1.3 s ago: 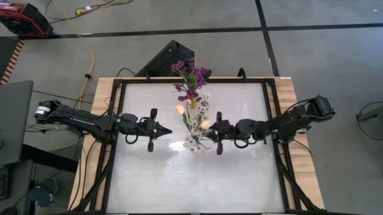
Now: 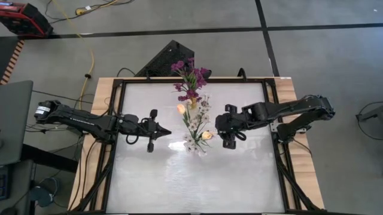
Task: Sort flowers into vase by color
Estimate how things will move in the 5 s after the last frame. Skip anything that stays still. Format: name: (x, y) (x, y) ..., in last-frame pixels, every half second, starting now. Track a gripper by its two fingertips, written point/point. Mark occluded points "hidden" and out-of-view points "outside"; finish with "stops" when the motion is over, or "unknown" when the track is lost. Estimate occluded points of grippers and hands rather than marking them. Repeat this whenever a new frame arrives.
robot's left gripper: (171, 132)/(171, 132) (164, 127)/(164, 127) (153, 111)/(153, 111) (155, 115)/(155, 115) (155, 119)/(155, 119) (149, 118)/(149, 118) (149, 114)/(149, 114) (150, 118)/(150, 118) stops
robot's right gripper: (217, 135)/(217, 126) (239, 140)/(239, 131) (226, 131)/(226, 129) (223, 130)/(223, 130) (226, 132)/(226, 132) (228, 125)/(228, 125) (230, 121)/(230, 121) (230, 126)/(230, 126) (236, 127)/(236, 127) stops

